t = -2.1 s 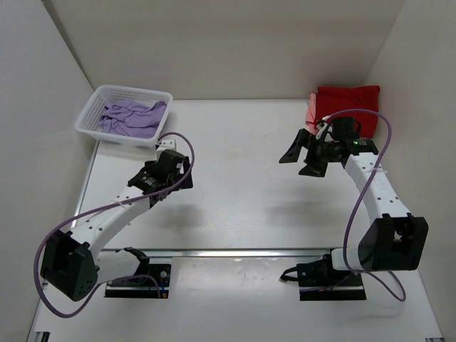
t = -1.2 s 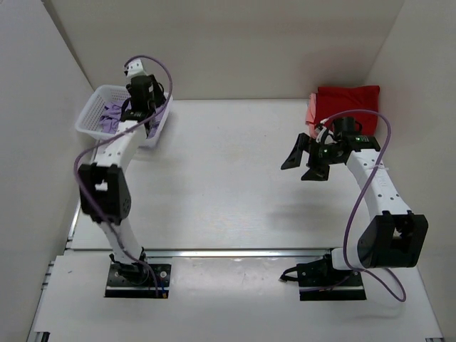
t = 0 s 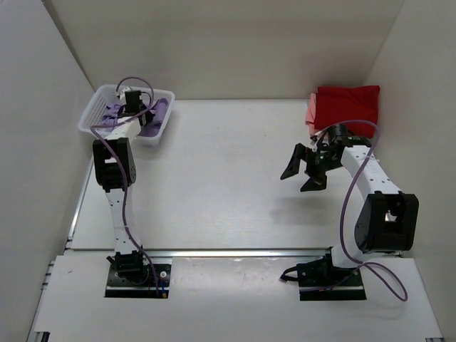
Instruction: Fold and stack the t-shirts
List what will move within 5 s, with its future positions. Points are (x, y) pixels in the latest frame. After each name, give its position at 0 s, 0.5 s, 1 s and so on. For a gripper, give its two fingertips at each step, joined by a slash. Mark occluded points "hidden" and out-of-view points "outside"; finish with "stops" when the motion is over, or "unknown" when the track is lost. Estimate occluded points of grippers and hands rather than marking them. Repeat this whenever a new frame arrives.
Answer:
purple t-shirt: (135, 118) (145, 97) (186, 107) (201, 177) (197, 204) (206, 192) (219, 179) (223, 182) (219, 187) (221, 188) (228, 182)
robot's left gripper: (149, 117)/(149, 117) (135, 57)/(135, 57) (155, 32)/(155, 32) (189, 153)/(207, 147) (173, 184)/(194, 179) (182, 198)/(205, 195) (202, 146)/(223, 146) (188, 159)/(209, 168) (164, 158)/(185, 165) (178, 174)/(189, 180) (186, 207)/(200, 210)
robot's right gripper: (282, 178)/(299, 189) (281, 174)/(298, 183) (297, 171)/(318, 177) (281, 184)/(300, 189) (241, 213)/(258, 213) (255, 204)/(255, 204) (301, 197)/(301, 197) (321, 190)/(321, 190) (310, 188)/(310, 188) (319, 191)/(319, 191) (320, 189)/(320, 189)

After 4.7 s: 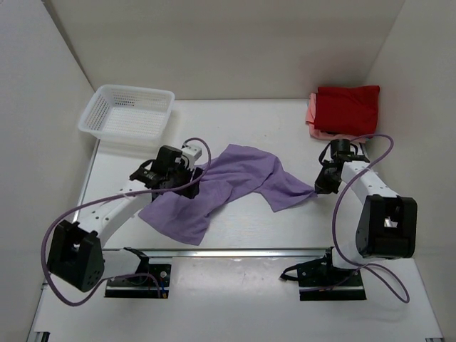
purple t-shirt: (222, 189) (231, 179) (240, 167) (240, 163) (241, 161) (247, 153) (254, 146) (261, 159) (264, 169) stops
robot's left gripper: (183, 185)/(198, 192) (192, 197)/(199, 199) (199, 157)/(203, 157) (180, 187)/(192, 183) (182, 185)/(194, 181) (185, 150)/(185, 150) (166, 91)/(166, 91) (191, 130)/(195, 128) (191, 161)/(200, 157) (187, 172)/(198, 168) (189, 166)/(198, 163)
robot's right gripper: (316, 191)/(316, 191) (326, 187)/(326, 187) (316, 205)/(316, 205) (310, 202)/(310, 202) (308, 197)/(308, 197) (315, 143)/(315, 143) (365, 81)/(365, 81) (341, 108)/(341, 108) (322, 147)/(322, 147) (313, 148)/(313, 148) (310, 149)/(310, 149)

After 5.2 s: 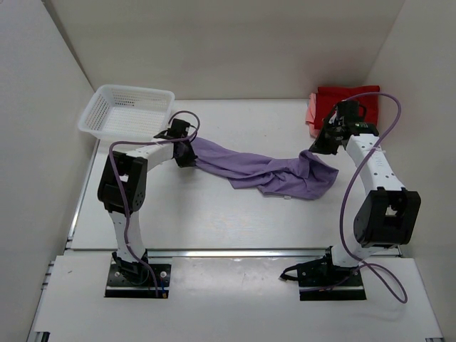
purple t-shirt: (264, 169) (258, 160) (263, 144) (256, 139) (264, 127) (278, 107) (264, 142) (260, 174) (249, 91) (249, 121) (255, 148)
robot's left gripper: (194, 164)/(194, 164) (187, 111)/(187, 111) (142, 58)/(142, 58) (153, 59)/(153, 59) (190, 60)/(190, 60) (169, 102)/(169, 102) (155, 75)/(155, 75) (182, 108)/(182, 108) (159, 47)/(159, 47) (179, 163)/(179, 163) (171, 192)/(171, 192)
robot's right gripper: (310, 149)/(310, 149) (337, 121)/(337, 121) (414, 59)/(414, 59) (381, 50)/(381, 50) (359, 46)/(359, 46) (351, 66)/(351, 66) (387, 49)/(387, 49) (330, 72)/(330, 72) (381, 36)/(381, 36) (314, 150)/(314, 150) (321, 200)/(321, 200)

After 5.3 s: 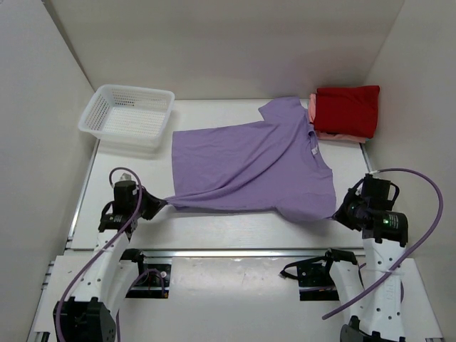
purple t-shirt: (258, 165) (255, 170) (254, 170) (254, 166) (253, 160) (252, 157) (252, 157) (252, 157) (252, 157) (249, 158) (244, 161)
robot's left gripper: (165, 202)/(165, 202) (164, 215)/(164, 215) (166, 209)/(166, 209) (165, 195)/(165, 195) (167, 191)/(167, 191) (166, 174)/(166, 174) (161, 171)/(166, 165) (161, 197)/(170, 191) (171, 200)/(172, 199) (169, 202)/(169, 202) (157, 202)/(157, 202)
robot's right gripper: (334, 215)/(334, 215) (337, 216)/(337, 216) (325, 198)/(325, 198) (322, 165)/(322, 165) (322, 141)/(322, 141) (319, 131)/(319, 131) (317, 124)/(327, 130) (320, 155)/(334, 163) (319, 169)/(334, 177) (325, 190)/(326, 190) (329, 194)/(330, 194)

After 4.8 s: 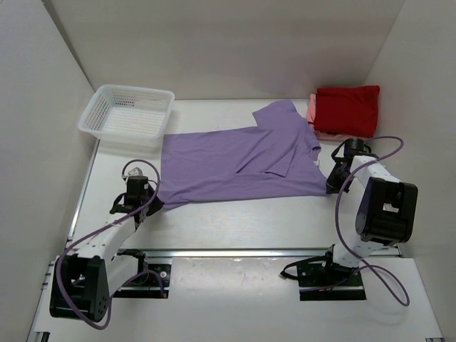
purple t-shirt: (246, 160) (242, 161) (245, 165) (251, 173) stops
robot's left gripper: (161, 203)/(161, 203) (157, 201)/(157, 201) (155, 202)/(155, 202) (144, 198)/(155, 196) (149, 184)/(157, 182) (176, 140)/(187, 139) (175, 143)/(186, 141) (173, 141)/(183, 138) (173, 144)/(186, 141) (178, 144)/(181, 144) (180, 146)/(180, 146)
robot's right gripper: (328, 192)/(328, 192) (317, 187)/(329, 193) (324, 199)/(324, 199) (331, 214)/(332, 214) (340, 180)/(347, 184) (309, 117)/(319, 121) (302, 113)/(312, 116) (290, 121)/(299, 123) (285, 121)/(297, 124) (285, 120)/(297, 124) (288, 117)/(300, 121)

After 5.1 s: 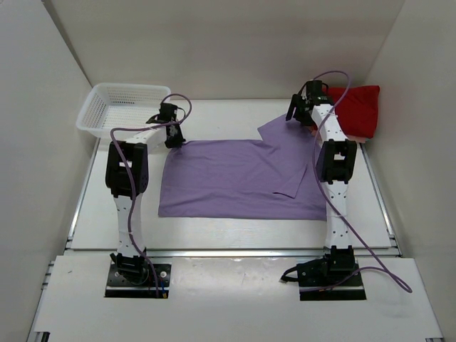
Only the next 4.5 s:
purple t-shirt: (251, 174) (251, 174) (251, 174) (251, 174) (251, 173) (251, 177) (250, 183) stops
robot's left gripper: (180, 146)/(180, 146) (182, 146)/(182, 146) (181, 149)/(181, 149) (181, 151)/(181, 151) (178, 146)/(178, 146) (178, 153)/(178, 153) (176, 161)/(176, 161) stops
robot's right gripper: (288, 119)/(300, 123) (292, 119)/(301, 123) (293, 124)/(299, 126) (293, 128)/(293, 128) (303, 116)/(303, 116) (314, 124)/(314, 124) (307, 151)/(307, 151) (319, 157)/(319, 157) (319, 162)/(319, 162) (319, 168)/(319, 168)

